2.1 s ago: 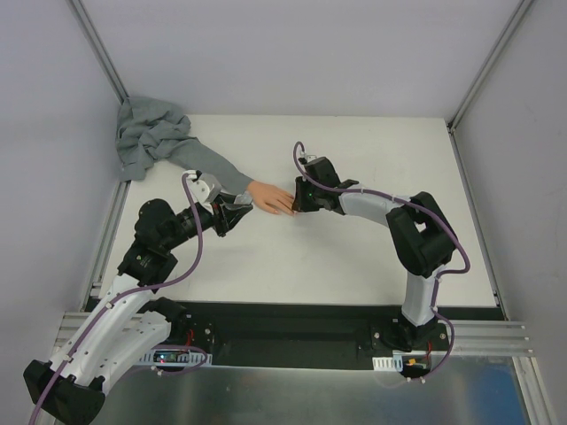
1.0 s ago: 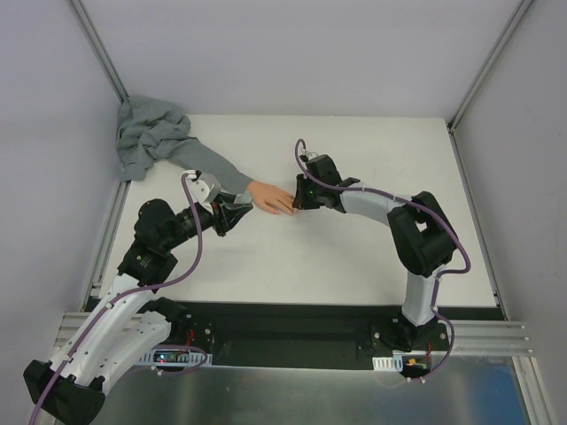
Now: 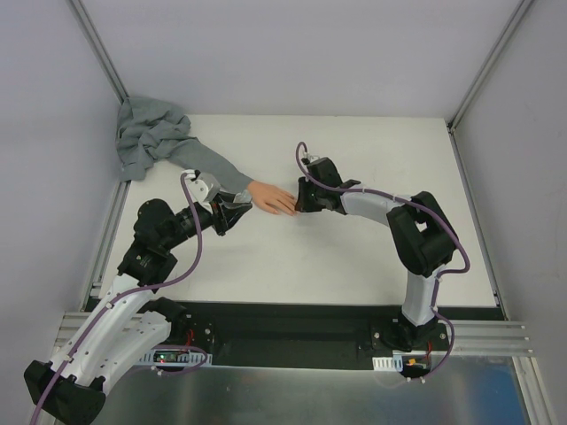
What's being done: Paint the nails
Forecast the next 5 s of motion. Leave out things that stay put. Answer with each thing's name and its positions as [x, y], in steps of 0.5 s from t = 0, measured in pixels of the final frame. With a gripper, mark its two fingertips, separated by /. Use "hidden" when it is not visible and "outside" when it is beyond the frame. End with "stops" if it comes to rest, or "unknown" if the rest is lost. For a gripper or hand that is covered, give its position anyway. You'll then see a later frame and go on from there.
clear nail polish bottle: [243, 197] [243, 197] [243, 197] [243, 197] [243, 197] [243, 198] [250, 215] [257, 234] [254, 251] stops
white nail polish brush cap: [299, 208] [297, 206] [294, 203] [297, 205] [299, 207] [296, 205] hidden hidden [281, 232] [267, 235] [265, 235]
robot's left gripper: [247, 197]/[250, 201] [247, 197]/[250, 201] [247, 197]/[250, 201] [247, 197]/[250, 201] [247, 197]/[250, 201] [247, 198]/[250, 201] [249, 203]/[252, 207] [263, 235]/[264, 240] [262, 250]/[262, 255] stops
robot's right gripper: [298, 208]/[300, 207] [297, 206]/[300, 206] [293, 201]/[296, 201] [296, 204]/[299, 204] [299, 207]/[302, 207] [295, 205]/[298, 205] [308, 211]/[311, 211] [297, 233]/[300, 231] [278, 226]/[281, 224] [265, 230]/[268, 228] [265, 230]/[268, 228]

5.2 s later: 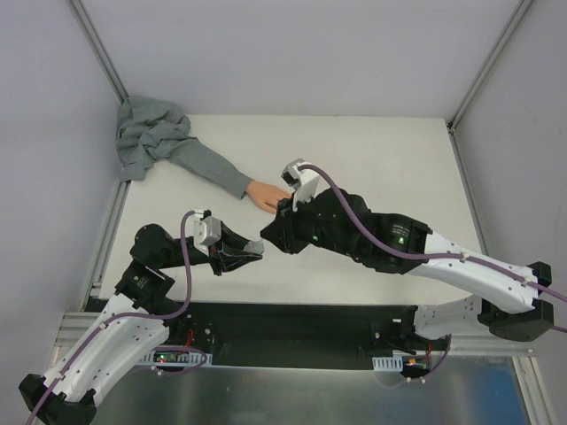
clear nail polish bottle: [254, 248] [254, 248] [253, 248] [253, 249] [253, 251] [254, 251] [255, 257] [256, 260] [256, 261] [255, 259] [248, 251]
white nail polish brush cap: [263, 236] [261, 236] [260, 238] hidden hidden [260, 243] [261, 249] [263, 252] [263, 253] [261, 252] hidden
robot's left gripper: [261, 246]/[262, 251] [261, 246]/[262, 251] [261, 246]/[261, 251] [261, 246]/[261, 251] [260, 249]/[261, 254] [261, 249]/[262, 254] [265, 257]/[265, 262] [265, 262]/[265, 267] [265, 261]/[265, 267] [265, 262]/[265, 267] [256, 250]/[258, 254]
robot's right gripper: [262, 231]/[265, 229] [260, 232]/[263, 229] [260, 234]/[263, 232] [256, 239]/[259, 237] [250, 243]/[254, 242] [254, 251]/[277, 236] [256, 261]/[261, 243] [261, 265]/[265, 245] [261, 262]/[263, 251] [259, 259]/[260, 255] [248, 245]/[253, 243]

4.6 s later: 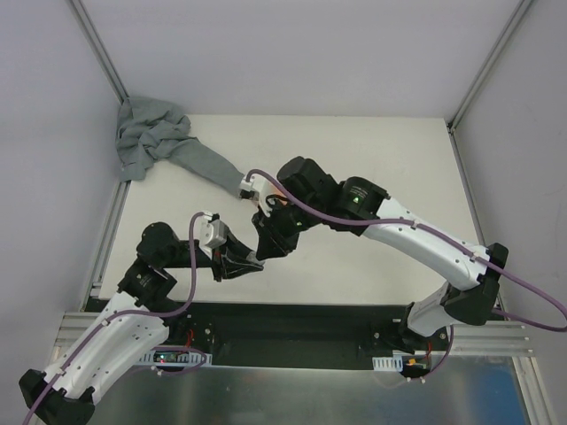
clear nail polish bottle: [255, 259] [249, 250] [255, 252] [255, 265] [256, 266] [257, 266] [253, 257] [249, 248] [251, 248] [248, 253] [248, 256]
white nail polish brush cap: [260, 251] hidden [263, 244] [262, 256] [260, 256] [259, 256] hidden hidden [252, 238] [250, 242] [248, 246]
robot's left gripper: [264, 258]/[264, 263] [255, 247]/[257, 251] [266, 255]/[266, 260] [265, 267]/[264, 272] [265, 267]/[264, 273] [265, 267]/[264, 272] [261, 251]/[261, 256] [256, 243]/[257, 248] [260, 246]/[260, 250] [257, 254]/[257, 259] [254, 258]/[254, 263]
robot's right gripper: [257, 257]/[258, 253] [244, 242]/[253, 239] [264, 260]/[279, 236] [256, 266]/[257, 250] [255, 264]/[257, 246] [254, 254]/[254, 253] [251, 241]/[251, 240] [247, 233]/[250, 232] [257, 241]/[276, 214] [243, 256]/[249, 233] [239, 247]/[239, 246]

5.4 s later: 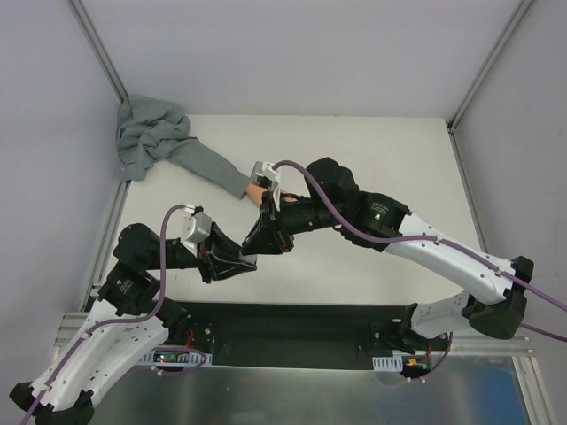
clear nail polish bottle: [248, 259] [246, 251] [243, 233] [243, 241] [244, 250] [243, 243] [241, 235] [243, 247] [245, 265] [243, 275] [241, 275]
white nail polish brush cap: [246, 248] [247, 248] hidden [245, 233] [245, 239] hidden hidden hidden [245, 256] [242, 263] [239, 261]
robot's left gripper: [257, 256]/[257, 261] [255, 246]/[256, 251] [251, 231]/[253, 236] [252, 242]/[254, 247] [252, 251]/[253, 256] [249, 247]/[250, 252] [253, 229]/[255, 233] [255, 242]/[256, 246] [255, 265]/[255, 270] [252, 273]/[251, 279] [251, 275]/[249, 280]
robot's right gripper: [241, 250]/[242, 247] [240, 240]/[242, 238] [239, 224]/[247, 222] [246, 246]/[267, 223] [237, 250]/[241, 236] [231, 245]/[232, 241] [238, 219]/[243, 218] [244, 242]/[270, 222] [245, 258]/[250, 235] [236, 268]/[233, 249] [236, 274]/[232, 259]

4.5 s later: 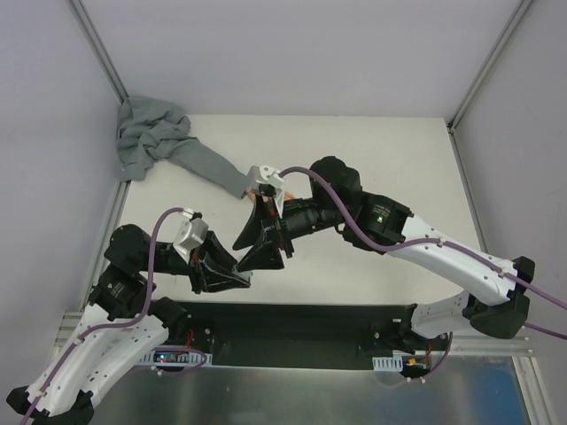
clear nail polish bottle: [243, 274] [241, 275] [240, 275] [239, 270] [241, 253] [242, 236] [241, 240] [241, 258] [238, 270] [238, 273] [239, 265]
white nail polish brush cap: [242, 263] [240, 261] [237, 260] [236, 255] [237, 249] hidden hidden [241, 248] [238, 259] [237, 260] [237, 251]
robot's left gripper: [252, 273]/[251, 278] [251, 275]/[250, 280] [250, 274]/[249, 280] [249, 265]/[248, 271] [249, 251]/[249, 256] [251, 229]/[253, 233] [249, 236]/[251, 240] [251, 258]/[251, 263] [250, 271]/[249, 277] [250, 272]/[249, 278] [249, 257]/[249, 262]
robot's right gripper: [236, 267]/[233, 249] [236, 274]/[232, 259] [233, 268]/[233, 266] [233, 263]/[232, 261] [231, 250]/[231, 248] [240, 226]/[242, 225] [235, 239]/[257, 227] [254, 263]/[260, 238] [242, 280]/[237, 259] [233, 269]/[231, 263] [233, 253]/[233, 251]

